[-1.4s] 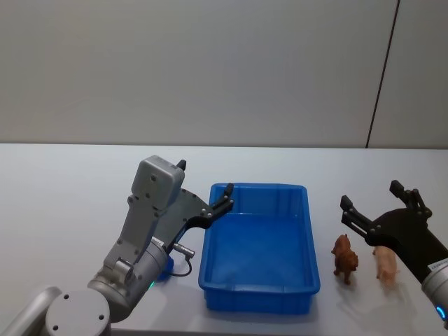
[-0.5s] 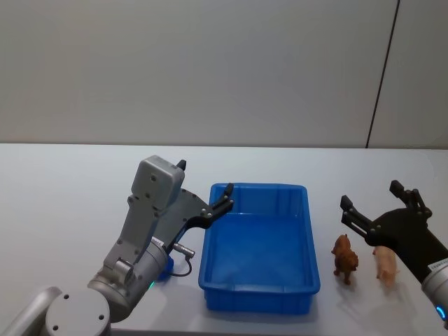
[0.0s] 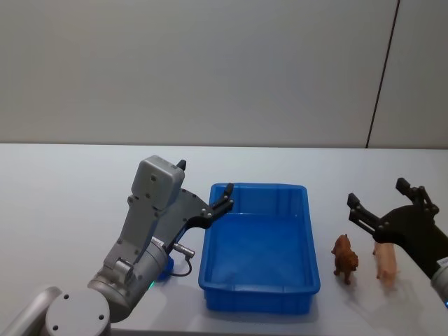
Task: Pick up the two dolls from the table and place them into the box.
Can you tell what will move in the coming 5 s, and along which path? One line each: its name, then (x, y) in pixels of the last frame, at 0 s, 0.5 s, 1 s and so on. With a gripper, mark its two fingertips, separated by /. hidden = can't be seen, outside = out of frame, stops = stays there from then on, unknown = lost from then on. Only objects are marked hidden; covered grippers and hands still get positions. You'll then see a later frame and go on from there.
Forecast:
pink toy pig: (385, 260) (385, 260) (385, 260) (385, 260) (385, 260) (385, 260) (385, 257) (385, 236) (370, 211) (329, 194) (284, 222)
robot's right gripper: (352, 192)/(398, 177) (368, 204)/(412, 189) (378, 227)/(420, 211) (373, 248)/(413, 231) (364, 257)/(403, 240) (364, 263)/(398, 249) (374, 261)/(391, 254) (379, 249)/(393, 243) (368, 203)/(383, 197) (325, 186)/(339, 178) (283, 215)/(300, 203)

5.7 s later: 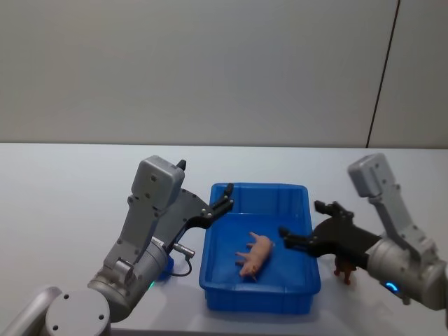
brown toy lion: (344, 258) (344, 258) (344, 258) (344, 258) (345, 256) (346, 241) (338, 211) (312, 205) (278, 251) (276, 266) (278, 268)
robot's right gripper: (282, 224)/(316, 200) (321, 227)/(357, 207) (337, 246)/(374, 226) (332, 260)/(367, 240) (332, 261)/(358, 248) (338, 252)/(354, 245) (335, 215)/(352, 207) (304, 193)/(320, 183) (276, 209)/(301, 192) (286, 206)/(321, 185) (312, 205)/(348, 185)

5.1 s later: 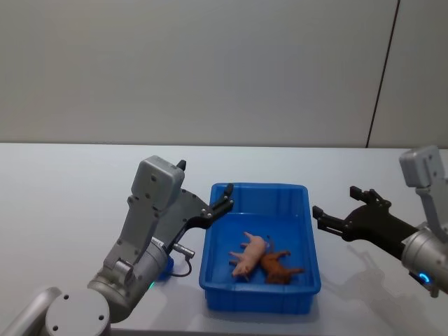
blue toy figure: (160, 263) (160, 263) (160, 263) (160, 263) (160, 263) (160, 263) (160, 263) (162, 257) (166, 243) (170, 228) (186, 210)
robot's left gripper: (181, 167)/(225, 189) (169, 177)/(213, 198) (152, 199)/(196, 218) (143, 227)/(185, 243) (138, 248)/(177, 265) (132, 255)/(169, 273) (133, 251)/(169, 268) (142, 251)/(174, 268) (164, 255)/(182, 266) (170, 237)/(185, 247) (177, 196)/(189, 206)
robot's right gripper: (315, 205)/(350, 186) (322, 205)/(357, 186) stops

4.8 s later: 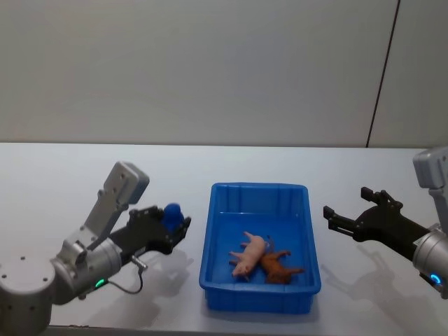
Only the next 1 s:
blue toy figure: (172, 220) (208, 194) (237, 216)
robot's left gripper: (170, 209)/(183, 219) (203, 181)/(216, 192) (231, 167)/(260, 190)

